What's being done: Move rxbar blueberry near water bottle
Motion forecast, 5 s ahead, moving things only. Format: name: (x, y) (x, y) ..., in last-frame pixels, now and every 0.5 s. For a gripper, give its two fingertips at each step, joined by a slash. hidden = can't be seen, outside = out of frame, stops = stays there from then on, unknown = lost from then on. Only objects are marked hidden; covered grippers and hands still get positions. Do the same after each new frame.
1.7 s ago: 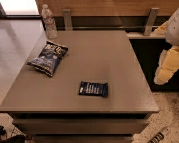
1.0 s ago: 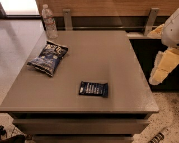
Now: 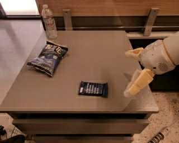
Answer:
robot gripper: (126, 53)/(126, 94) (119, 62)/(114, 102) (114, 65)/(108, 105) (109, 66)/(104, 105) (105, 67)/(100, 106) (101, 68)/(96, 108) (100, 70)/(94, 109) (97, 74)/(92, 109) (93, 78)/(89, 104) (90, 81)/(88, 98) (89, 83)/(87, 96)

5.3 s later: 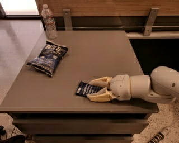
dark blue RXBAR snack bar: (90, 90) (90, 90) (90, 90) (90, 90) (90, 90) (93, 82) (95, 73) (98, 62) (96, 50) (94, 38) (88, 33)
robot gripper: (89, 83)/(87, 96) (89, 83)/(87, 96) (89, 83)/(87, 96) (89, 83)/(87, 96) (89, 83)/(87, 96) (92, 74)/(90, 87) (95, 66)/(92, 77) (98, 55)/(95, 65) (97, 44)/(94, 52) (96, 33)/(93, 39) (90, 28)/(86, 34)

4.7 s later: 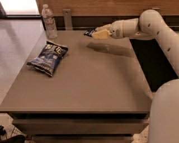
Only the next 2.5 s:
dark blue RXBAR snack bar: (94, 34) (85, 32) (76, 31) (70, 31) (67, 32) (66, 33)
robot gripper: (96, 29)/(92, 35) (87, 27)/(83, 33) (78, 26)/(74, 32) (72, 27)/(68, 32) (68, 28)/(64, 33) (67, 28)/(64, 33)

